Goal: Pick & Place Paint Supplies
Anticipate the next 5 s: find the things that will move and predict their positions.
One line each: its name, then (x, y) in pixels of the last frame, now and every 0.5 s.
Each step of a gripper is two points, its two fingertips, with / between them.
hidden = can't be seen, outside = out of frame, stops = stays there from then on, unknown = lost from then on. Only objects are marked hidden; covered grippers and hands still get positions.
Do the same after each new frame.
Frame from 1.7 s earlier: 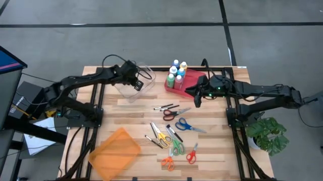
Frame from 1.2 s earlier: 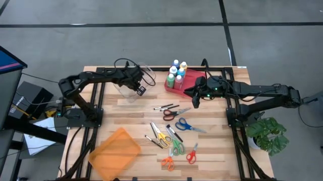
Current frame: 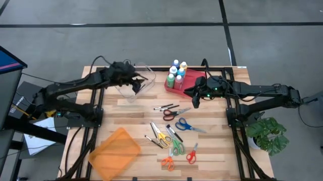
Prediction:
black and white pen: (163, 107) (163, 107) (163, 107) (163, 106) (163, 105) (162, 99) (153, 84) (141, 73) (130, 77) hidden hidden
robot's left gripper: (141, 75)/(145, 80) (153, 99)/(155, 104) (156, 104)/(158, 109) (156, 106)/(157, 111) (156, 108)/(156, 108) (157, 103)/(157, 103) (151, 87)/(151, 87) (140, 81)/(140, 81) (127, 92)/(126, 92) (144, 83)/(144, 83) (147, 86)/(147, 86)

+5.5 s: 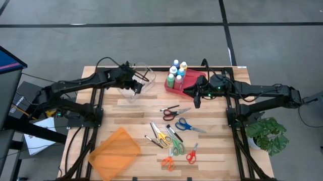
robot's left gripper: (140, 84)/(140, 84) (141, 88)/(141, 88) (134, 89)/(134, 89) (129, 85)/(129, 85) (131, 90)/(131, 90) (132, 89)/(132, 89) (130, 87)/(134, 88) (140, 73)/(144, 75) (159, 89)/(162, 93) (162, 103)/(164, 107) (161, 106)/(163, 110)

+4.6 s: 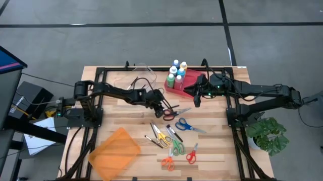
black and white pen: (170, 108) (170, 108) (170, 108) (170, 107) (167, 100) (159, 88) (147, 73) (137, 60) (139, 51) (141, 42) (141, 47)
robot's left gripper: (162, 104)/(164, 108) (161, 106)/(163, 110) (160, 107)/(162, 110) (161, 109)/(161, 109) (161, 105)/(161, 105) (155, 93)/(155, 93) (146, 80)/(146, 81) (122, 85)/(121, 86) (135, 90)/(135, 90) (134, 49)/(134, 49) (134, 42)/(134, 42)

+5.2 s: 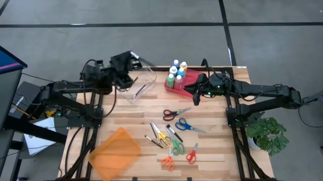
black and white pen: (141, 58) (105, 114) hidden hidden (135, 40) hidden hidden hidden hidden (135, 83) (135, 83)
robot's left gripper: (130, 52)/(130, 52) (102, 92)/(102, 92) (69, 115)/(69, 115) (104, 15)/(104, 16) (130, 50)/(130, 50) (137, 78)/(137, 78) (133, 87)/(133, 87) (134, 88)/(134, 88) (134, 89)/(134, 89) (136, 84)/(140, 87) (143, 87)/(145, 93)

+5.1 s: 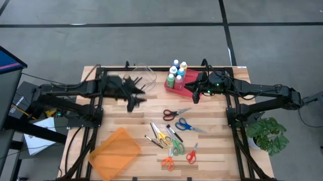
robot's left gripper: (146, 94)/(147, 100) (155, 126)/(155, 134) (157, 136)/(155, 143) (156, 140)/(153, 147) (155, 141)/(154, 142) (155, 142)/(155, 142) (158, 132)/(158, 132) (143, 134)/(143, 134) (146, 134)/(146, 136) (156, 132)/(153, 139) (159, 141)/(153, 146)
robot's right gripper: (184, 87)/(185, 85) (185, 88)/(186, 86) (185, 91)/(185, 89) (185, 92)/(186, 90) (185, 92)/(186, 90) (185, 92)/(186, 90) (185, 92)/(186, 91) stops

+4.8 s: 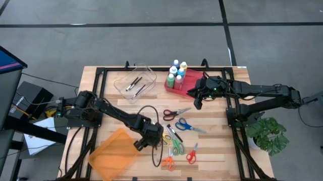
black and white pen: hidden hidden (152, 139) (152, 139) (152, 137) (152, 122) (149, 85) (144, 82) (140, 78) (139, 79) hidden
robot's left gripper: (156, 140)/(151, 145) (158, 141)/(153, 146) (153, 140)/(150, 143) (151, 140)/(150, 141) (149, 138)/(149, 138) (155, 122)/(155, 122) (150, 82)/(150, 82) (124, 64)/(123, 64) (140, 75)/(140, 76) (137, 78)/(137, 78) (136, 79)/(137, 80)

